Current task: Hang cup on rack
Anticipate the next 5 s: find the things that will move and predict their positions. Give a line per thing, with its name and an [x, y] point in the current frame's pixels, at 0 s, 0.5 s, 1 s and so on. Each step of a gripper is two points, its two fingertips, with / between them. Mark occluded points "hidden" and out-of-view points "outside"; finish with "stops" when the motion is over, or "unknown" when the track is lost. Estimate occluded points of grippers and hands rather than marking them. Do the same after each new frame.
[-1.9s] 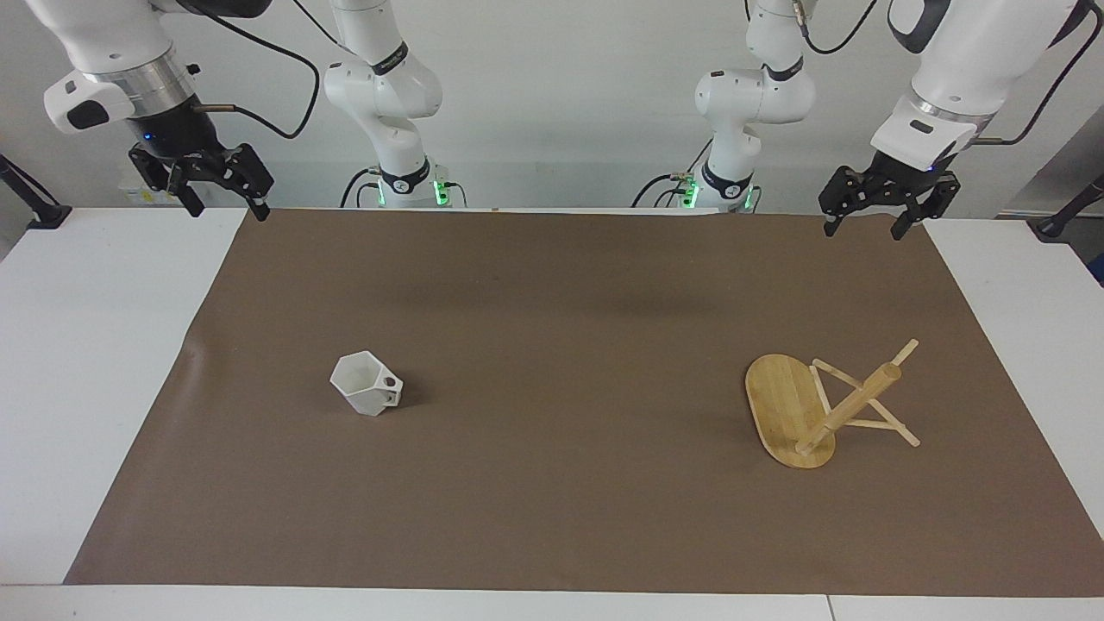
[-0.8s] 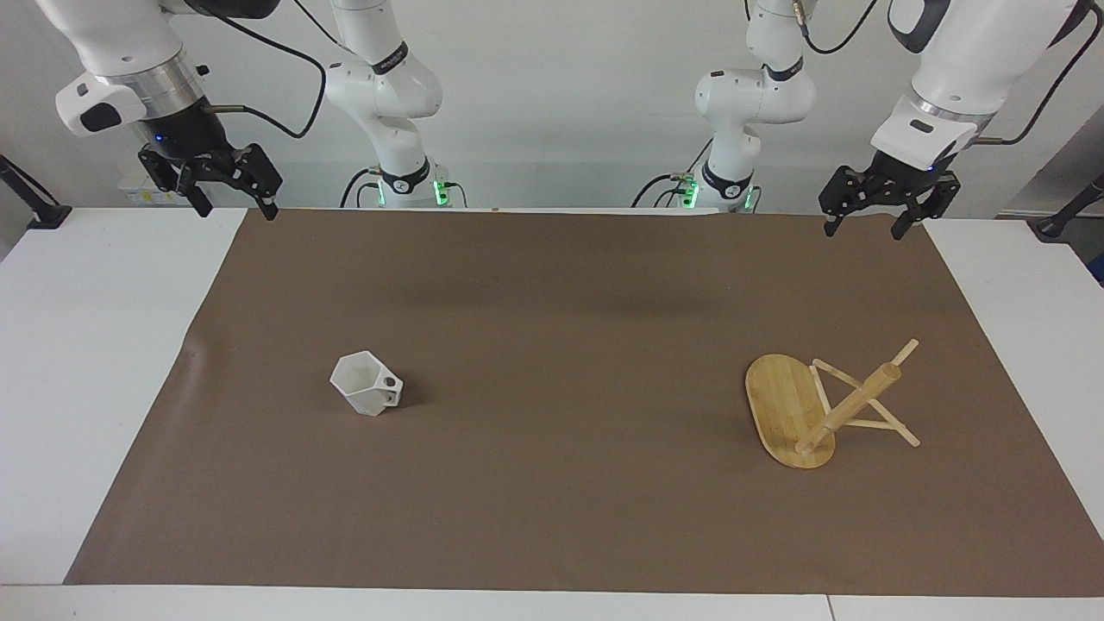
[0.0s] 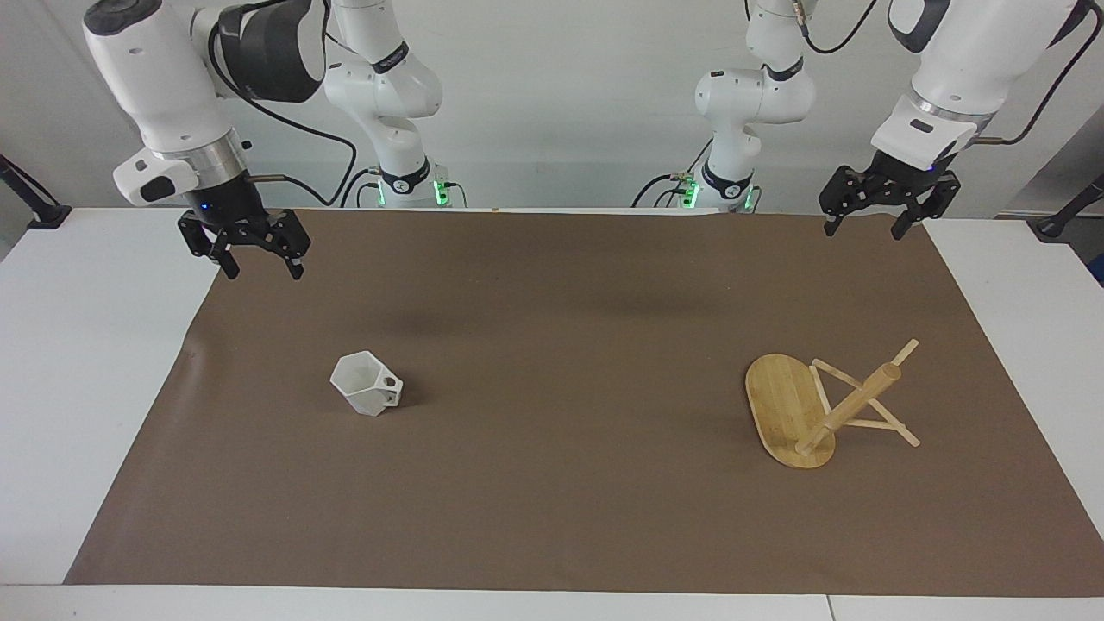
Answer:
white hexagonal cup: [366, 383] [366, 383] [366, 383] [366, 383] [366, 383] [360, 380] [360, 378] [357, 373] [384, 352] [459, 328] [536, 287]
robot's left gripper: [834, 230]/[897, 232] [834, 230]/[897, 232] [834, 230]/[897, 232] [834, 230]/[897, 232] [834, 230]/[897, 232] [833, 230]/[897, 232] [834, 231]/[897, 232] [835, 231]/[899, 233] [839, 232]/[903, 233] [839, 230]/[902, 232] [809, 220]/[871, 238]
robot's right gripper: [238, 277]/[297, 278] [270, 322]/[324, 322] [288, 361]/[339, 361] [302, 375]/[349, 376] [313, 377]/[348, 378] [331, 380]/[333, 380] [332, 378]/[334, 378] [326, 371]/[329, 372] [350, 353]/[353, 353] [430, 330]/[432, 329] [504, 296]/[506, 295]

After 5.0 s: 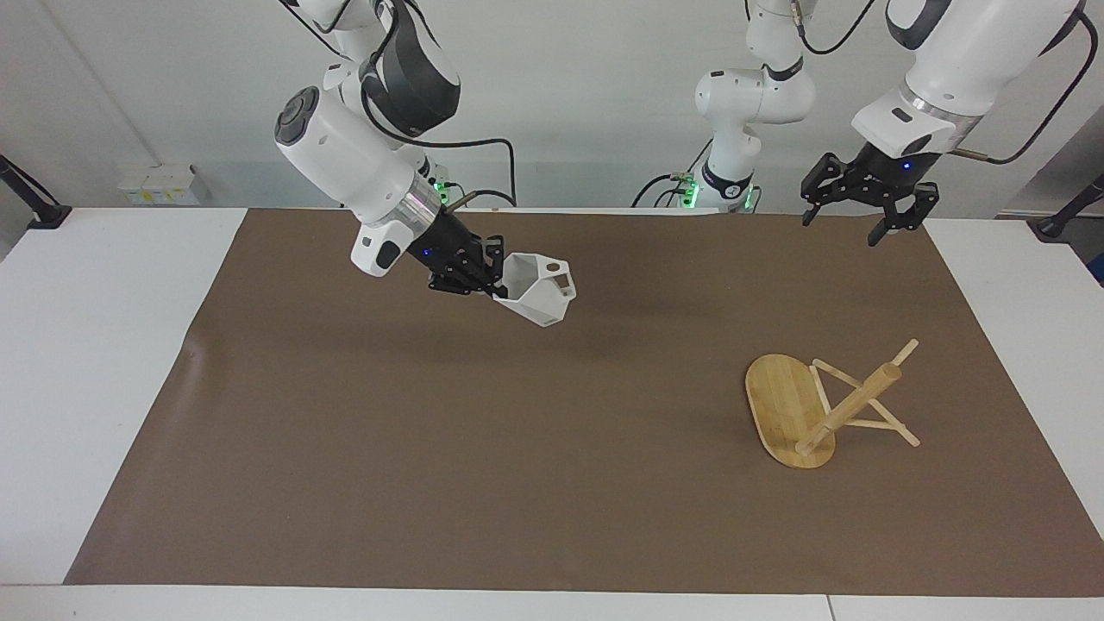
white hexagonal cup: [535, 288] [603, 236] [647, 213] [678, 200] [685, 198] [685, 198] [685, 198] [683, 200] [702, 229] [725, 263] [747, 308]
robot's left gripper: [809, 220]/[871, 238] [761, 209]/[813, 247] [723, 196]/[754, 243] [700, 185]/[723, 233] [690, 184]/[713, 231] [691, 193]/[709, 229] [691, 193]/[709, 229] [691, 194]/[710, 230] [701, 218]/[729, 251] [719, 242]/[759, 265] [735, 287]/[777, 305]
robot's right gripper: [503, 296]/[505, 295] [569, 251]/[570, 250] [616, 224]/[618, 223] [644, 215]/[646, 214] [650, 213]/[651, 212] [649, 214]/[651, 213] [649, 214]/[651, 213] [642, 218]/[660, 204] [617, 229]/[658, 199] [537, 284]/[583, 261] [419, 317]/[472, 308]

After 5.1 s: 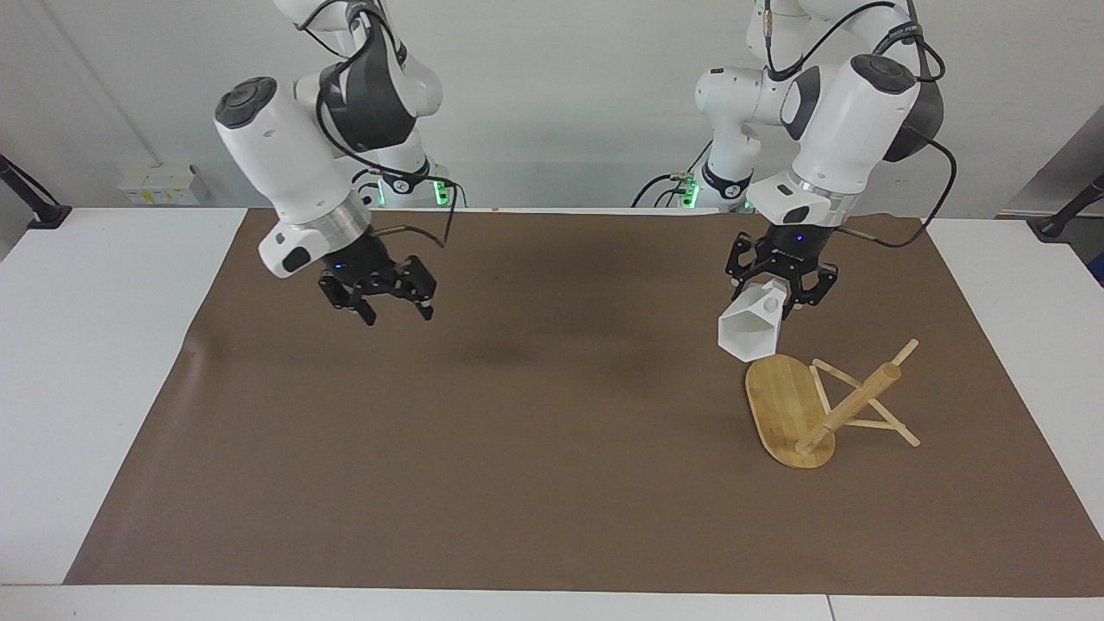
white hexagonal cup: [752, 321] [764, 350] [769, 363] [779, 374] [800, 379] [809, 385] [821, 391] [817, 394] [822, 405] stops
robot's left gripper: [740, 298]/[783, 314] [749, 327]/[796, 340] [751, 340]/[797, 351] [757, 351]/[803, 359] [774, 357]/[820, 363] [777, 362]/[820, 367] [787, 366]/[827, 370] [780, 369]/[816, 371] [777, 366]/[822, 367] [781, 347]/[831, 350] [784, 267]/[843, 271]
robot's right gripper: [376, 321]/[428, 316] [262, 320]/[321, 324] [239, 283]/[297, 289] [216, 249]/[275, 257] [208, 232]/[269, 239] stops

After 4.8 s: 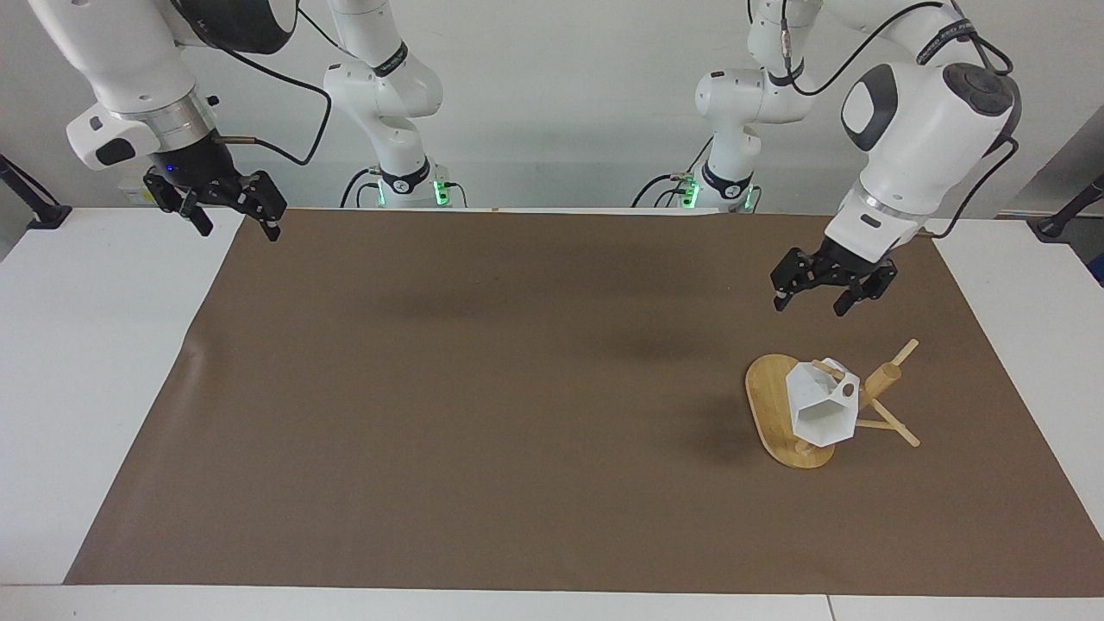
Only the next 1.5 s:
robot's left gripper: [783, 306]/[839, 310] [789, 226]/[850, 229] [799, 207]/[860, 210] [804, 208]/[865, 210]

